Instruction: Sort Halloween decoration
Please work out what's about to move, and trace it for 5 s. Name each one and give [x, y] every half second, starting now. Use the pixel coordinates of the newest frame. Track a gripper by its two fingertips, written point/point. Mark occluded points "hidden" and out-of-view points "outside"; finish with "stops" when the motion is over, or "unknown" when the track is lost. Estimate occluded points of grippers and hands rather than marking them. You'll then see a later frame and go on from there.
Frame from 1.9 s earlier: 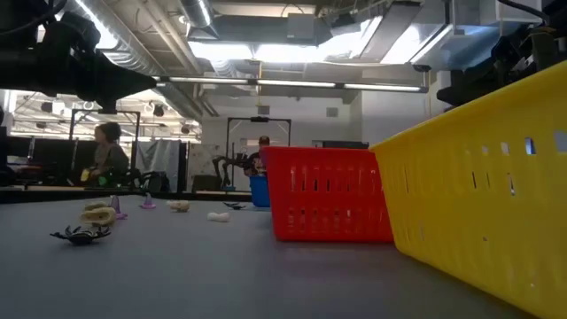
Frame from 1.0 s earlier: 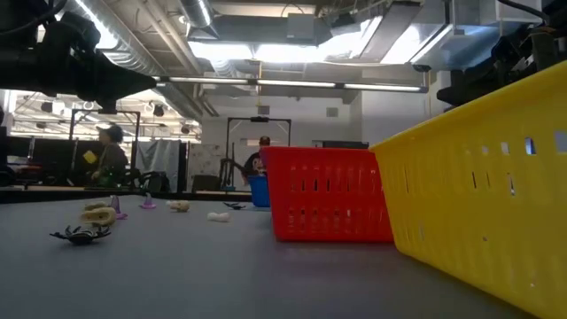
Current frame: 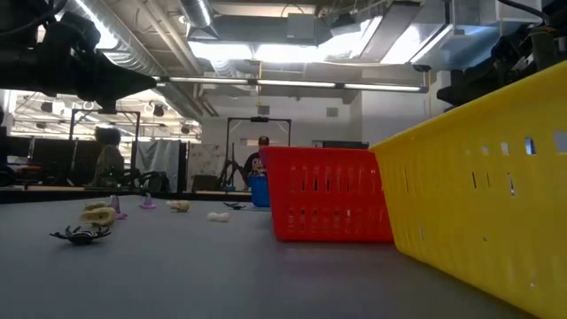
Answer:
robot's left gripper: [154, 81]/[154, 81] [154, 81]/[154, 81] [155, 70]/[155, 70] stops
robot's right gripper: [439, 93]/[439, 93] [436, 78]/[435, 87] [440, 55]/[438, 71] [425, 46]/[428, 59] [394, 91]/[404, 97] [364, 138]/[373, 144] [387, 176]/[394, 181] [398, 185]/[403, 189] [402, 196]/[405, 196] [398, 215]/[402, 213] [400, 216]/[403, 215]

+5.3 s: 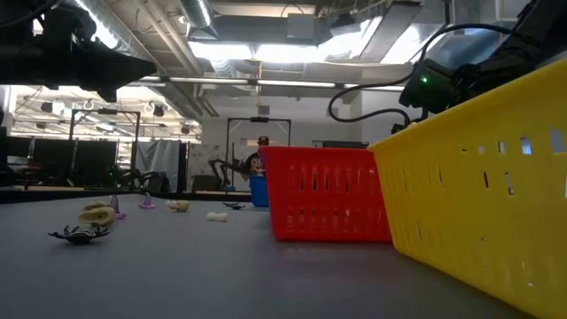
robot's right gripper: [401, 216]/[402, 215] [400, 216]/[402, 215] [393, 198]/[394, 198] [390, 189]/[392, 189] [397, 206]/[403, 206] [400, 215]/[404, 214] [402, 215]/[404, 215] [382, 194]/[384, 194] [343, 136]/[344, 141] [314, 144]/[315, 148] [312, 152]/[315, 158]

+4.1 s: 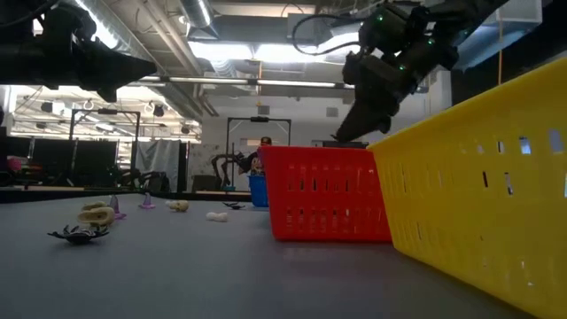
robot's left gripper: [154, 66]/[154, 66] [154, 66]/[154, 66] [155, 69]/[155, 68] [160, 73]/[159, 65] [178, 81]/[178, 72] [208, 97]/[212, 92] [222, 129]/[226, 125] [227, 159]/[230, 158] [233, 186]/[236, 186] [239, 202]/[242, 204] [236, 206]/[239, 207]
robot's right gripper: [337, 131]/[338, 136] [313, 150]/[314, 154] [312, 151]/[315, 158] [314, 131]/[316, 140] [313, 118]/[315, 128] stops

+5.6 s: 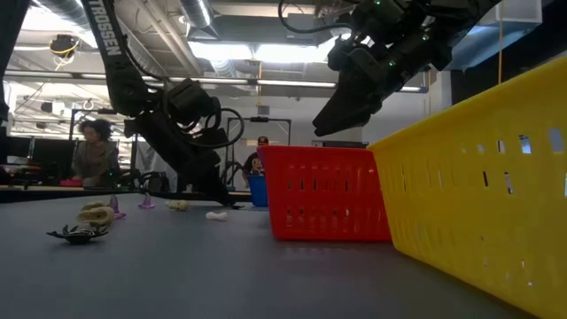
black plastic spider: [231, 205] [231, 205] [231, 205] [232, 202] [236, 181] [253, 138] [276, 118] hidden hidden hidden hidden
robot's left gripper: [226, 207]/[228, 208] [226, 206]/[229, 207] [227, 206]/[228, 207] [229, 204]/[230, 205] [229, 181]/[231, 180] [251, 135]/[252, 131] [279, 125]/[281, 122] [286, 159]/[288, 157] [302, 144]/[309, 138] stops
robot's right gripper: [314, 120]/[316, 130] [314, 120]/[316, 130] [314, 120]/[316, 130] [314, 120]/[316, 130] [314, 120]/[316, 130] [314, 120]/[316, 130] [314, 120]/[316, 130] [315, 97]/[317, 109] [327, 107]/[326, 120] [365, 108]/[357, 128] [412, 109]/[399, 128]

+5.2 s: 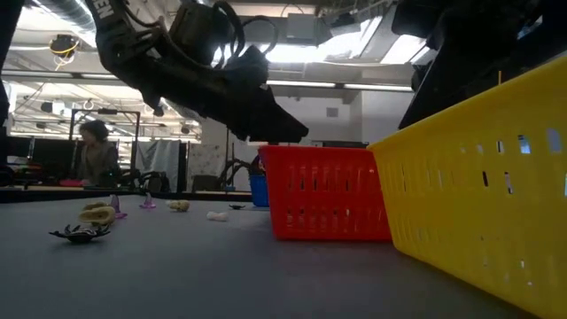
robot's left gripper: [300, 137]/[305, 132] [261, 148]/[262, 149] [245, 166]/[241, 165] [248, 162]/[238, 164] [247, 183]/[235, 186] [257, 174]/[249, 176] [255, 174]/[243, 174] [247, 202]/[231, 204] [243, 208]/[230, 209] [240, 212]/[230, 213] [238, 211]/[231, 212]

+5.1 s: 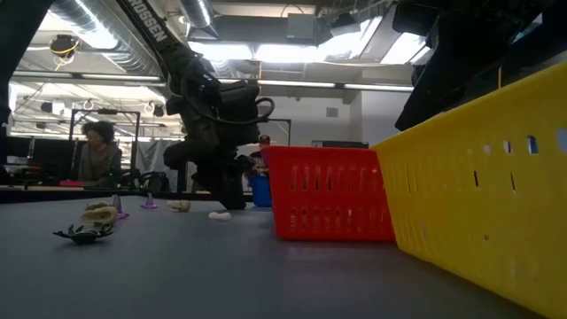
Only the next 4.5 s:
black plastic spider: [237, 207] [238, 192] hidden hidden [303, 129] hidden hidden hidden hidden hidden
robot's left gripper: [238, 211]/[231, 212] [240, 189]/[233, 189] [250, 170]/[244, 168] [285, 144]/[279, 143] [303, 130]/[300, 132] stops
robot's right gripper: [407, 106]/[399, 124] [407, 106]/[399, 124] [407, 106]/[399, 124] [407, 106]/[399, 124] [407, 106]/[398, 124] [407, 106]/[399, 124] [440, 68]/[436, 94] [507, 49]/[490, 90] [482, 124]/[495, 136] [488, 191]/[502, 189]

